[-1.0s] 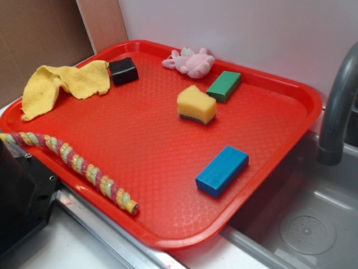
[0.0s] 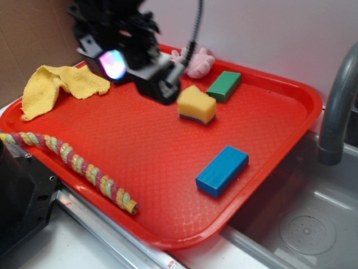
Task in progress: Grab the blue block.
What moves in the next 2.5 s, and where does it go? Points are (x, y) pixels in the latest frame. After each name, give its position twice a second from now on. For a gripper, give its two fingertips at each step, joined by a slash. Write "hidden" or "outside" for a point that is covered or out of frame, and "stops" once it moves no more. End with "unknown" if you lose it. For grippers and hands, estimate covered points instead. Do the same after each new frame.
blue block: (222, 171) (222, 171) (222, 171) (199, 156) (192, 153) (184, 148)
robot's right gripper: (115, 82)/(155, 100) (191, 144)/(231, 172) (210, 159)/(247, 190) (196, 155)/(231, 181) (178, 160)/(209, 187) (182, 166)/(195, 184)

